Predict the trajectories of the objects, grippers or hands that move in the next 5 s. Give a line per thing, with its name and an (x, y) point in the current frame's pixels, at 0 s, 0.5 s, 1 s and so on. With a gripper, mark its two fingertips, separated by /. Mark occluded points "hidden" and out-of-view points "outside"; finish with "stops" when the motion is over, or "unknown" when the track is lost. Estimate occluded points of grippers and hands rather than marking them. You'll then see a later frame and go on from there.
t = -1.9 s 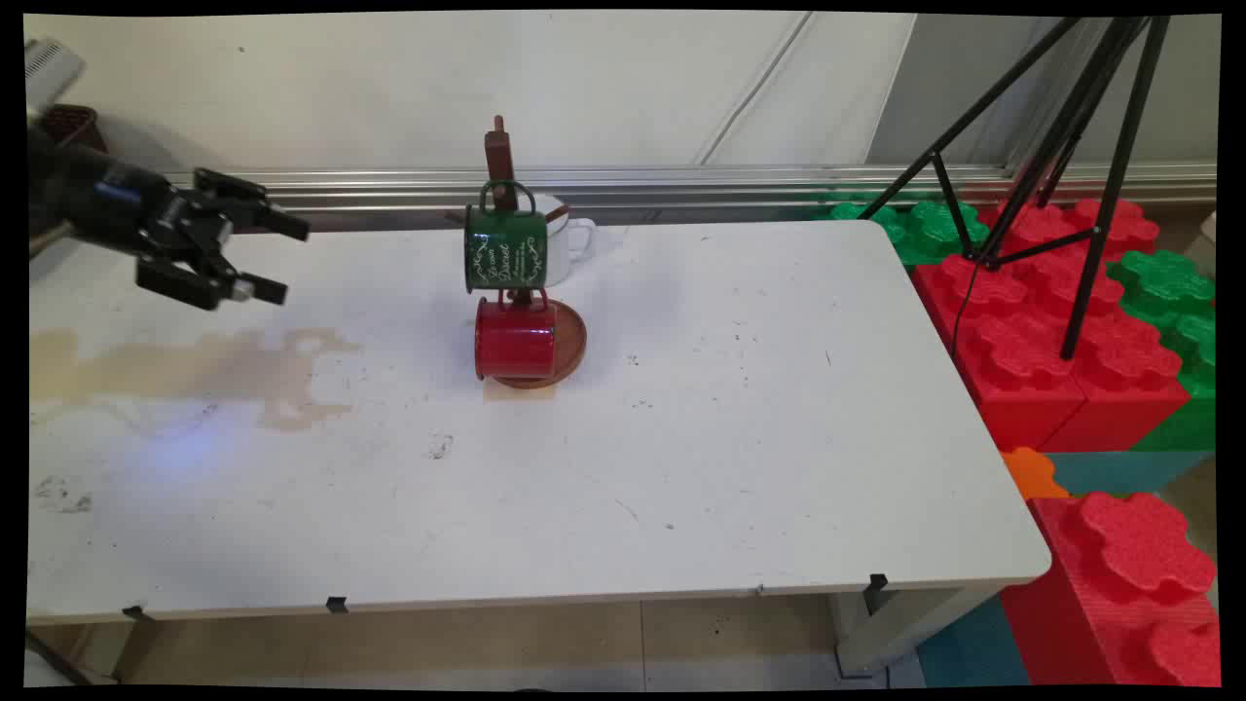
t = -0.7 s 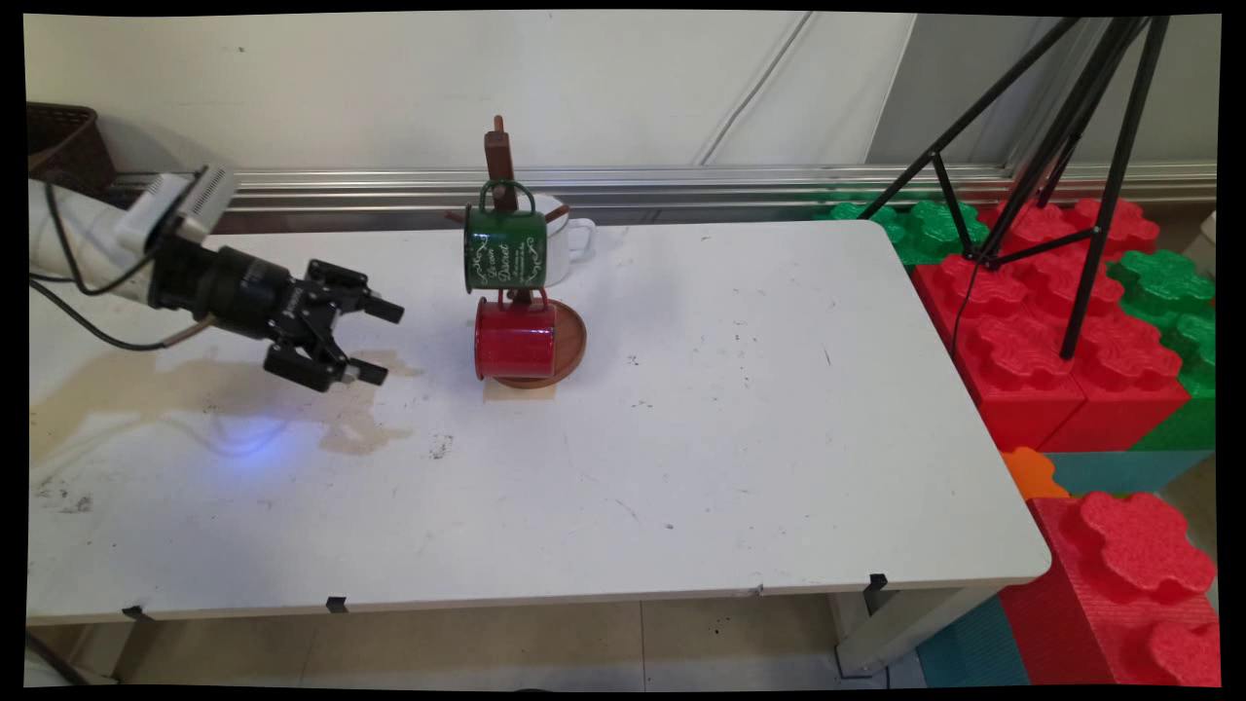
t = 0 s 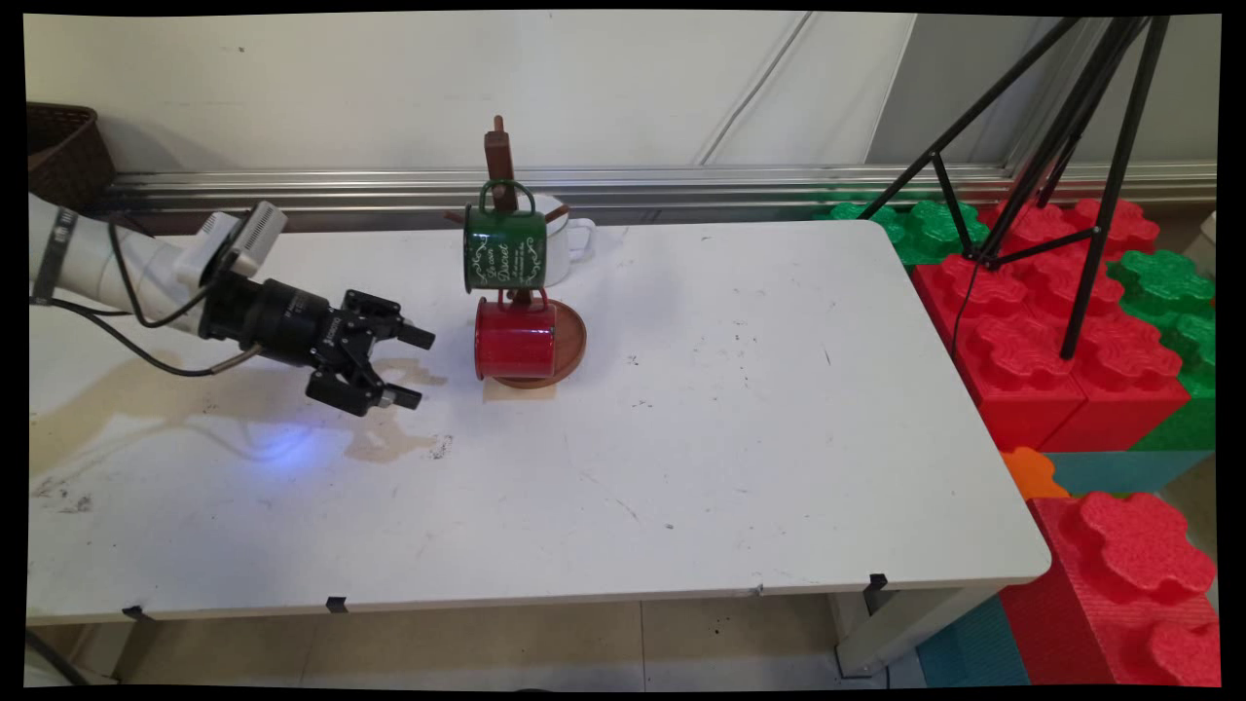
robot gripper: (434, 341)/(419, 401) (451, 344)/(440, 403) (475, 342)/(466, 395) (498, 336)/(492, 387) (509, 334)/(503, 383) (514, 332)/(509, 380) (516, 332)/(513, 377) (518, 341)/(517, 370) (521, 353)/(521, 361) stops

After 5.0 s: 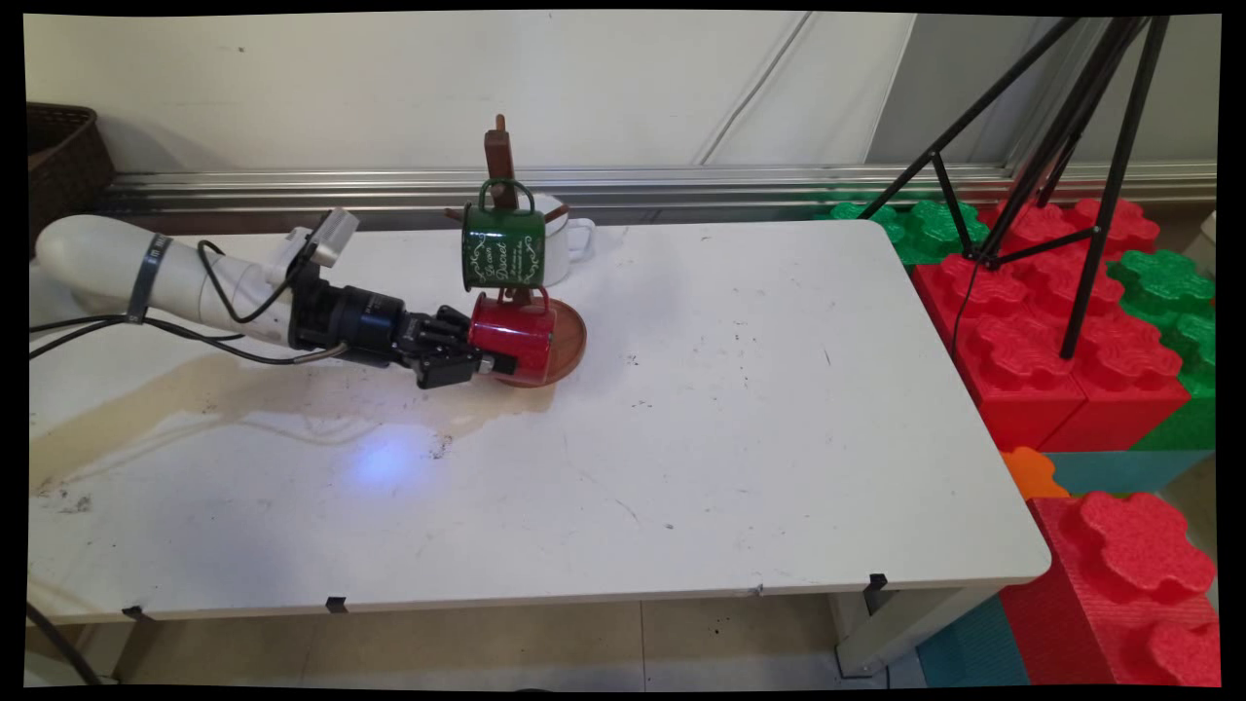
red mug: (510, 337) (496, 348) (467, 365) (432, 372) (392, 366) (354, 356) (322, 350) (302, 354) (281, 358) (270, 362) (270, 367)
robot gripper: (516, 358)/(516, 366) (500, 373)/(498, 381) (468, 393)/(466, 401) (429, 404)/(426, 411) (388, 400)/(384, 408) (349, 389)/(345, 398) (315, 381)/(311, 391) (293, 387)/(289, 396) (271, 392)/(267, 400) (258, 397)/(254, 404) (257, 401)/(253, 407)

